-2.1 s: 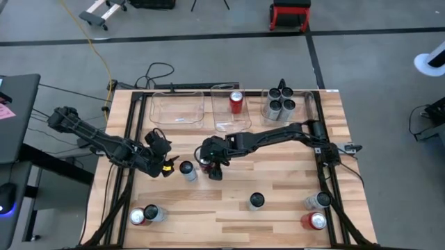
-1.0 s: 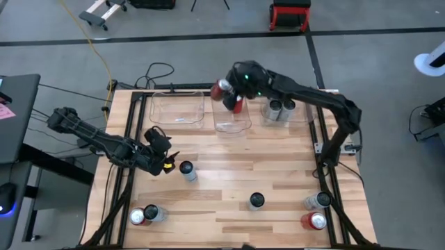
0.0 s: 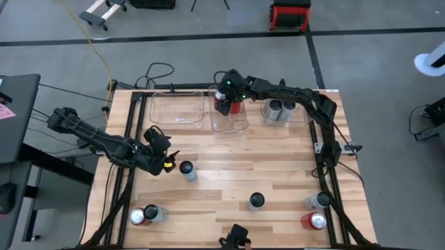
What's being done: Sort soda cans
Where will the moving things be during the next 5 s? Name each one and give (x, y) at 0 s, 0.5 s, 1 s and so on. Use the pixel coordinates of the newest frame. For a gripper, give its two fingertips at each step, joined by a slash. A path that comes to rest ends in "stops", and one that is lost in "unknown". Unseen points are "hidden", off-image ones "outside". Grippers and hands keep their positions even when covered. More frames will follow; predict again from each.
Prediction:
red soda can: (219, 101) (219, 104) (221, 111) stops
robot's right gripper: (217, 104)/(222, 95) (216, 108)/(222, 98) (215, 112)/(220, 99) (214, 107)/(220, 95) (222, 111)/(226, 98) (222, 128)/(223, 122) (221, 113)/(222, 111) (222, 122)/(222, 120) (228, 119)/(228, 117) (237, 128)/(238, 126) (248, 135)/(249, 133)

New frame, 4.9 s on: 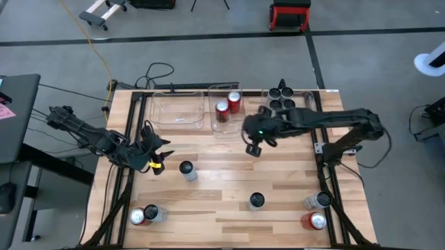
robot's left gripper: (171, 142)/(174, 151) (169, 157)/(170, 160) (156, 177)/(157, 181) (146, 161)/(150, 167) (140, 187)/(142, 194) (131, 203)/(133, 213) (130, 210)/(135, 227) (132, 208)/(137, 228) (135, 206)/(139, 227) (137, 205)/(141, 225) (138, 204)/(142, 224)
robot's right gripper: (245, 133)/(245, 131) (249, 151)/(250, 148) (247, 155)/(248, 153) (245, 145)/(246, 143) (245, 151)/(246, 149) (239, 152)/(240, 150) (239, 160)/(239, 158) (239, 161)/(239, 159) (239, 164)/(240, 161) stops

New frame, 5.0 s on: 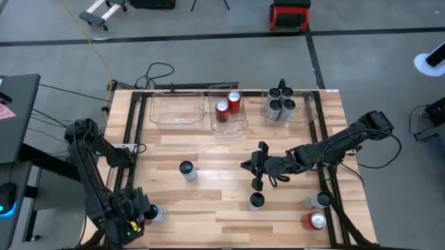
red soda can: (140, 217) (140, 216) (141, 203) (143, 190) (159, 146) (194, 124) (218, 114) (222, 117) (223, 118) stops
robot's left gripper: (138, 204)/(142, 224) (136, 207)/(138, 223) (124, 193)/(130, 207) (132, 182)/(140, 195) (150, 140)/(158, 152) (182, 112)/(189, 125) (209, 107)/(214, 119) (216, 108)/(219, 121) (216, 110)/(220, 122) stops
robot's right gripper: (241, 167)/(241, 164) (241, 167)/(241, 164) (240, 166)/(241, 164) (240, 166)/(241, 164) (240, 166)/(240, 163) (239, 162)/(240, 160) (248, 158)/(249, 156) (250, 159)/(251, 156) (247, 153)/(248, 151) (235, 118)/(235, 118) (228, 118)/(228, 118)

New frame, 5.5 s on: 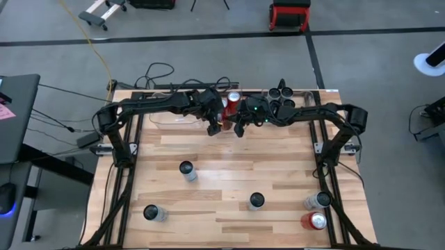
robot's left gripper: (218, 113)/(222, 125) (220, 112)/(223, 124) (219, 114)/(222, 126) (218, 112)/(222, 127) (209, 102)/(215, 118) (205, 127)/(208, 145) (209, 136)/(211, 156) (211, 142)/(212, 162) stops
robot's right gripper: (227, 119)/(227, 119) (228, 120)/(228, 120) (228, 121)/(228, 121) (228, 121)/(228, 121) (236, 123)/(236, 123) (269, 161)/(269, 158) (287, 190)/(288, 183) (300, 225)/(304, 218) (325, 248)/(331, 244) (329, 239)/(332, 237) (324, 231)/(327, 228)

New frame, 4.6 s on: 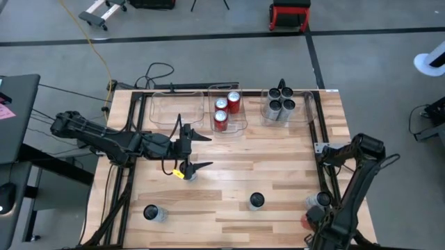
red soda can: (313, 221) (307, 218) (297, 212) (285, 202) (279, 195) (278, 181) hidden hidden hidden hidden hidden
robot's right gripper: (329, 236)/(332, 233) (321, 229)/(324, 227) (303, 219)/(305, 217) (287, 208)/(289, 205) (282, 208)/(285, 205) (268, 184)/(271, 179) (274, 197)/(280, 182) (278, 196)/(287, 177) (276, 197)/(285, 179) (274, 198)/(283, 180) (276, 201)/(284, 184)

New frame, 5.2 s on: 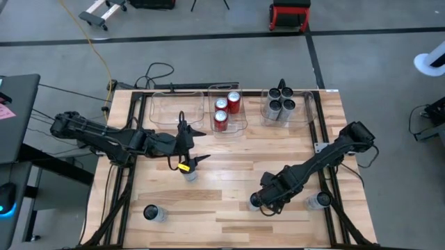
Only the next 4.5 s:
red soda can: hidden hidden hidden (247, 112) (238, 112) (236, 115) (236, 119) stops
robot's left gripper: (206, 135)/(210, 155) (204, 130)/(208, 150) (208, 125)/(212, 143) (211, 124)/(215, 142) (210, 122)/(215, 140) (210, 122)/(214, 140) (209, 122)/(213, 140) (207, 119)/(212, 136) (202, 119)/(209, 136) (190, 115)/(197, 133)
robot's right gripper: (276, 201)/(284, 186) (276, 197)/(281, 183) (265, 165)/(271, 153) (250, 127)/(256, 115) (243, 117)/(249, 107) (237, 123)/(243, 111) (237, 127)/(242, 112) (239, 122)/(246, 108) (251, 114)/(263, 100) (257, 138)/(270, 120)

